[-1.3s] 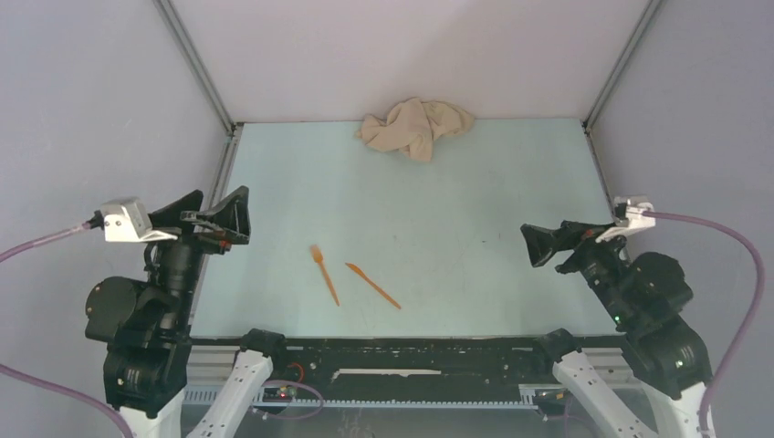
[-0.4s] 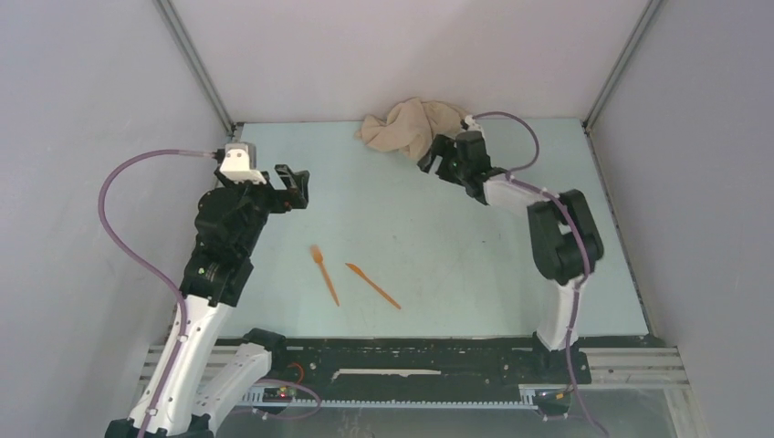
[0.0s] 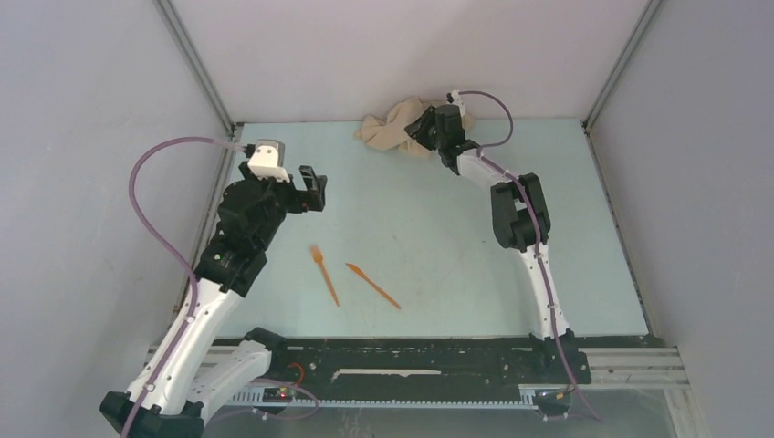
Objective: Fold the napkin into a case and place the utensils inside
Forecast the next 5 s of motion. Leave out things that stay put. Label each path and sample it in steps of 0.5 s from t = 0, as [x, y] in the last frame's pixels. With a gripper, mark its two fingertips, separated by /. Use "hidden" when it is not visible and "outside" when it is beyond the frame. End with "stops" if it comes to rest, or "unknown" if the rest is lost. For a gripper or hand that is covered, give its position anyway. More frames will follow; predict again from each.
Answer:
beige cloth napkin: [415, 128] [423, 162] [431, 196] [439, 230] [439, 231] [439, 231] [443, 222] [458, 150] [451, 159] [445, 194] [444, 203]
robot's left gripper: [287, 173]/[324, 176] [290, 174]/[326, 178] [373, 229]/[399, 231] [368, 220]/[399, 223] [344, 231]/[373, 233] [356, 238]/[373, 239] [372, 229]/[372, 229] [375, 119]/[375, 119] [368, 123]/[368, 123] [362, 233]/[362, 233] [361, 213]/[361, 213]
robot's right gripper: [410, 129]/[416, 133] [452, 203]/[452, 203] [471, 284]/[474, 285] [483, 247]/[506, 262] [466, 235]/[488, 243] [463, 251]/[488, 255] [484, 253]/[487, 253] [519, 132]/[519, 132] [533, 182]/[533, 182] [493, 261]/[510, 272] [499, 231]/[516, 240]

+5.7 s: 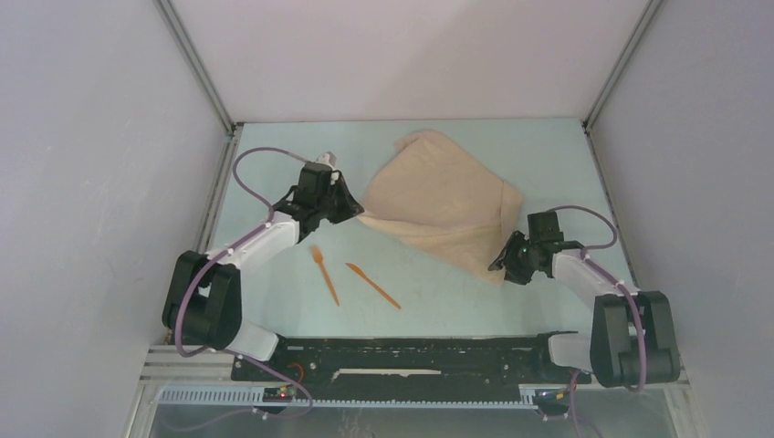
beige cloth napkin: [444, 203] [438, 185] [445, 121] [438, 137] [453, 168] [467, 199] [476, 214] [474, 215] [469, 214] [459, 212] [456, 198]
robot's left gripper: [362, 209]/[362, 209] [370, 167]/[370, 167] [356, 37]/[356, 37] [365, 191]/[365, 191] [373, 245]/[373, 245] [388, 254]/[388, 254] [393, 263]/[393, 263] [389, 264]/[389, 264] [378, 227]/[378, 227] [321, 139]/[321, 139] [379, 84]/[379, 84]
robot's right gripper: [490, 269]/[501, 277] [490, 202]/[490, 202] [549, 37]/[549, 37] [505, 229]/[505, 229] [533, 265]/[533, 265] [551, 269]/[551, 269] [559, 283]/[559, 283] [556, 284]/[556, 284] [555, 233]/[555, 233] [586, 176]/[586, 176] [569, 135]/[569, 135]

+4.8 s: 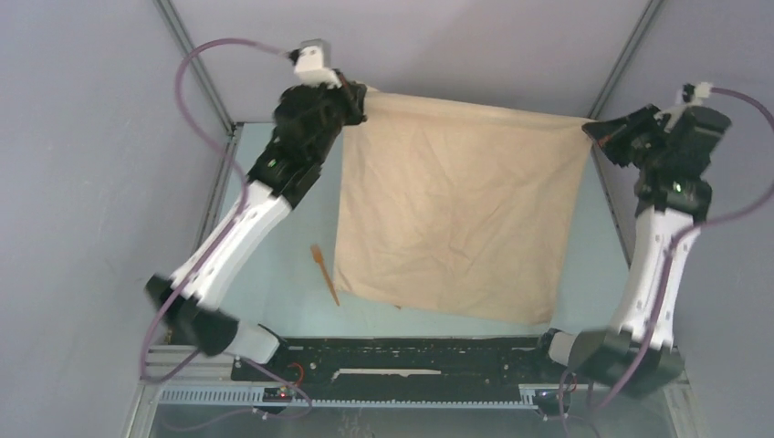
beige cloth napkin: [457, 203] [455, 185] [450, 194] [449, 199] [449, 201] [449, 202] [449, 203] [450, 204] stops
robot's left gripper: [362, 85]/[362, 85] [394, 100]/[394, 100] [379, 163]/[379, 163] [370, 205]/[370, 205] [371, 206]/[371, 206] [371, 212]/[371, 212] stops
robot's right gripper: [588, 128]/[588, 128] [549, 138]/[549, 138] [524, 182]/[524, 182] [521, 219]/[521, 219] [527, 228]/[527, 228] [528, 239]/[528, 239] [529, 242]/[529, 242] [529, 246]/[529, 246] [529, 249]/[529, 249] [530, 250]/[530, 250] [528, 256]/[528, 256]

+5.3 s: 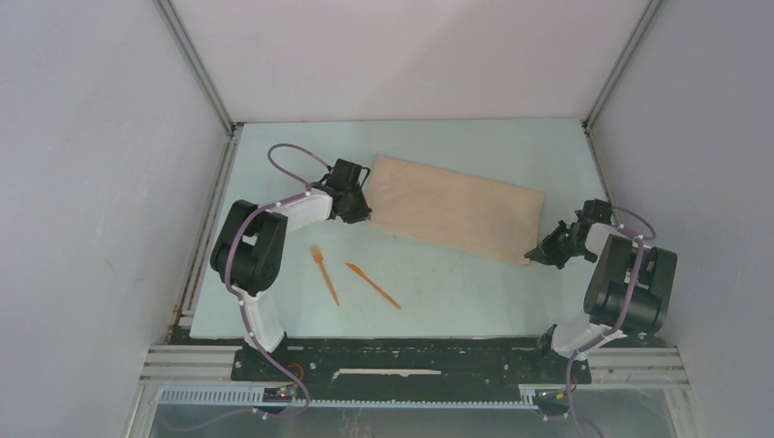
beige cloth napkin: [451, 209] [451, 209] [451, 209] [451, 209] [452, 208] [452, 205] [452, 193] [453, 190] [451, 204] stops
robot's left gripper: [365, 217]/[368, 216] [341, 207]/[358, 200] [347, 220]/[361, 217] [354, 223]/[358, 222] [361, 195]/[361, 195] [365, 201]/[365, 201] [381, 94]/[381, 94] [382, 118]/[382, 118] [361, 196]/[361, 196] [354, 211]/[354, 211] [356, 207]/[356, 207]
robot's right gripper: [528, 256]/[528, 256] [528, 256]/[528, 256] [528, 255]/[528, 255] [528, 255]/[528, 255] [528, 244]/[528, 244] [528, 234]/[528, 234] [542, 146]/[542, 146] [534, 154]/[534, 154] [526, 219]/[526, 219] [526, 246]/[526, 246] [533, 248]/[533, 248]

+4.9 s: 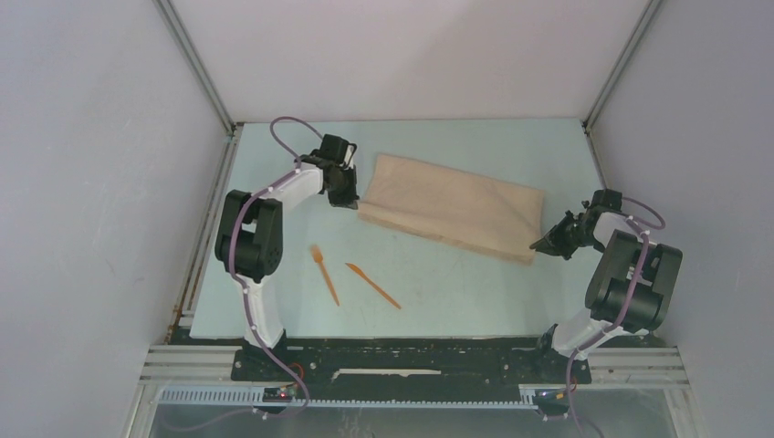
robot's left gripper: [356, 207]/[356, 207] [357, 213]/[357, 213] [356, 214]/[356, 214] [356, 215]/[356, 215] [356, 215]/[356, 215] [355, 215]/[355, 215] [348, 203]/[358, 202] [364, 212]/[373, 211] [383, 167]/[397, 163] [401, 162]/[410, 154] [400, 156]/[407, 145]
robot's right gripper: [533, 248]/[533, 248] [533, 251]/[533, 251] [533, 252]/[533, 252] [532, 259]/[532, 259] [530, 264]/[530, 264] [530, 268]/[530, 268] [531, 249]/[538, 255] [521, 261]/[527, 269] [515, 203]/[528, 216] [516, 185]/[523, 199] [534, 185]/[539, 200]

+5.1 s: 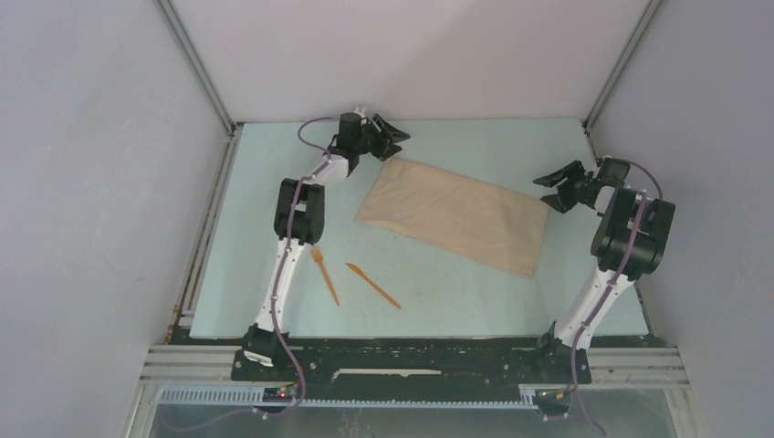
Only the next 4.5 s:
robot's left gripper: [400, 148]/[408, 136] [390, 154]/[401, 144] [403, 169]/[410, 158] [398, 155]/[403, 141] [382, 156]/[396, 144] [379, 197]/[393, 186] [356, 210]/[375, 196] [371, 181]/[393, 176] [368, 187]/[389, 185] [364, 185]/[384, 182]
robot's right gripper: [536, 182]/[542, 197] [528, 172]/[538, 185] [524, 191]/[532, 205] [533, 184]/[544, 207] [533, 178]/[550, 199] [490, 228]/[505, 249] [517, 242]/[540, 262] [526, 233]/[549, 247] [525, 238]/[543, 247] [530, 241]/[530, 241]

